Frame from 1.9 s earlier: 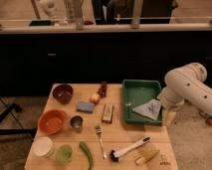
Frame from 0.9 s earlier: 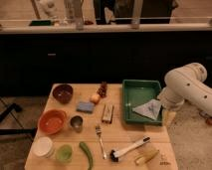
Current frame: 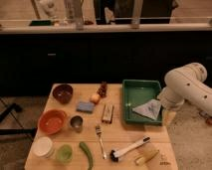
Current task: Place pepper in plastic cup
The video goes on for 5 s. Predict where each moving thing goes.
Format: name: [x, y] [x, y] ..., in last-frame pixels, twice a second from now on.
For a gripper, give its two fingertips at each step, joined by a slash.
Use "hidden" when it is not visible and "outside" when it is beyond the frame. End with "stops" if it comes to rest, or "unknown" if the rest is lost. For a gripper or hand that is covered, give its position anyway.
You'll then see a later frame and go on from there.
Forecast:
robot's right gripper: [164, 124]/[158, 100] [164, 124]/[158, 100] [164, 124]/[158, 100] [155, 129]/[152, 105] [140, 141]/[141, 115] [140, 140]/[141, 115] [130, 148]/[131, 121] [107, 162]/[109, 133] [102, 166]/[105, 137] [98, 168]/[103, 140] outside/[96, 143]

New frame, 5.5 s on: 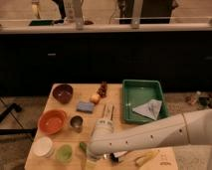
green pepper: [87, 154] [87, 154] [87, 154] [90, 153] [92, 152] [94, 150] [88, 148] [72, 151] [64, 153] stops
robot's right gripper: outside/[92, 143] outside/[88, 145] [84, 167]/[87, 151] [86, 159]/[87, 158] [90, 156]/[90, 154] [94, 148]/[94, 146] [87, 146]/[87, 144] [69, 149]/[69, 147] [61, 152]/[61, 150] [60, 153]/[60, 152] [62, 153]/[62, 151]

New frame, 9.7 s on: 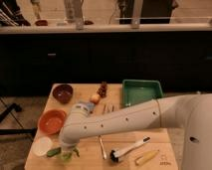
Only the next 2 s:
robot's right gripper: [61, 151]/[61, 148] [61, 150]/[61, 148] [62, 158]/[60, 142] [64, 164]/[59, 136] [64, 164]/[59, 136]

